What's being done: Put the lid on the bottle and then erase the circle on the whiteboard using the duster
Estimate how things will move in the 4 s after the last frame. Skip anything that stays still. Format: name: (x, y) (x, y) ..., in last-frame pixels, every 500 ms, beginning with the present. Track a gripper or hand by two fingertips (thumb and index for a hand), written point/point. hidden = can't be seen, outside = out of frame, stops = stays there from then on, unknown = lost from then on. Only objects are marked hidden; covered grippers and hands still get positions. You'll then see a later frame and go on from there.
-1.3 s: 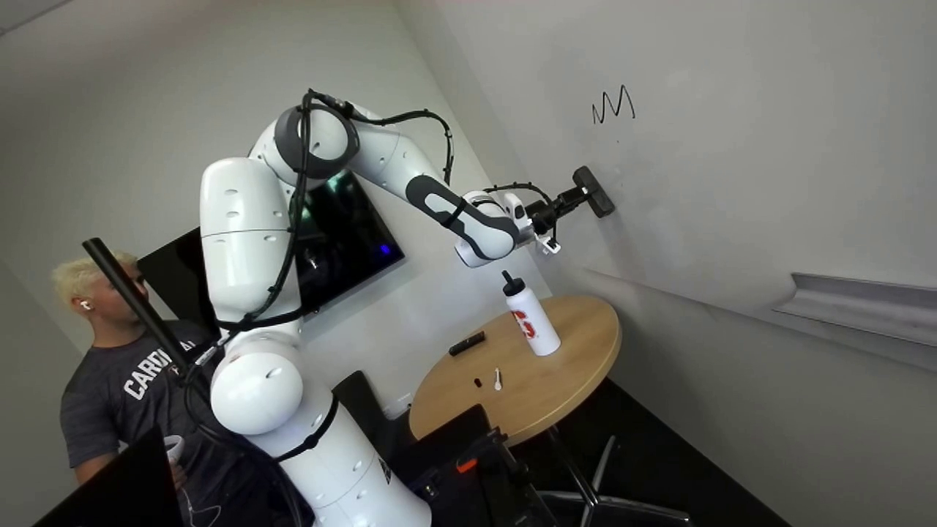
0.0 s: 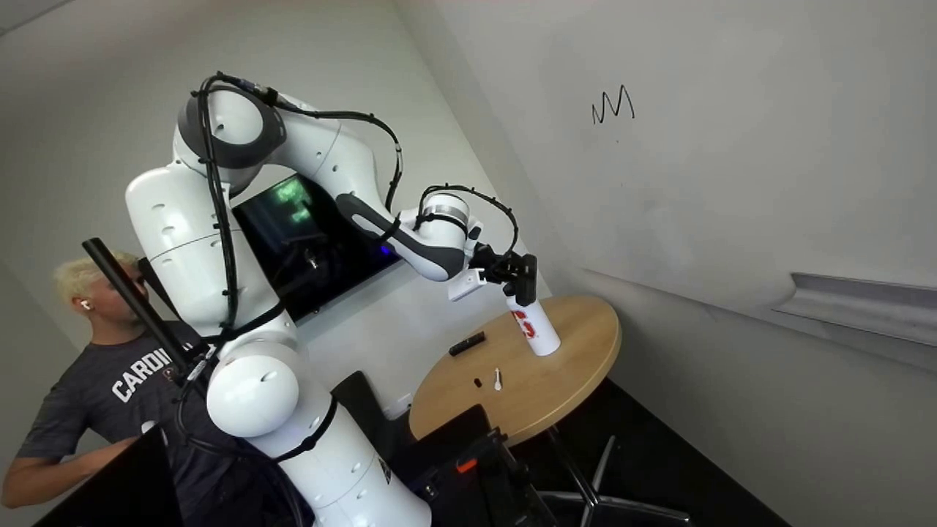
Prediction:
black whiteboard duster: (526, 280) (523, 319) (520, 337) (515, 359) (516, 375) (522, 382) stops
white VR controller: (151, 441) (165, 424) (188, 437) (195, 447) (196, 452) (174, 446) (139, 434) (112, 422) (111, 417)
human hand: (145, 433)/(155, 446) (166, 425)/(171, 434) (186, 439)/(192, 449) (192, 446)/(199, 458) (193, 451)/(201, 464) (170, 446)/(179, 458) (135, 435)/(143, 447) (115, 426)/(120, 439) (113, 420)/(120, 432)
gripper: (531, 275)/(520, 281) (530, 316)/(517, 322) (525, 340)/(511, 344) (519, 363)/(505, 363) (524, 374)/(511, 373) (529, 382)/(512, 380) (528, 370)/(506, 367) (519, 338)/(497, 339) (509, 318)/(487, 321)

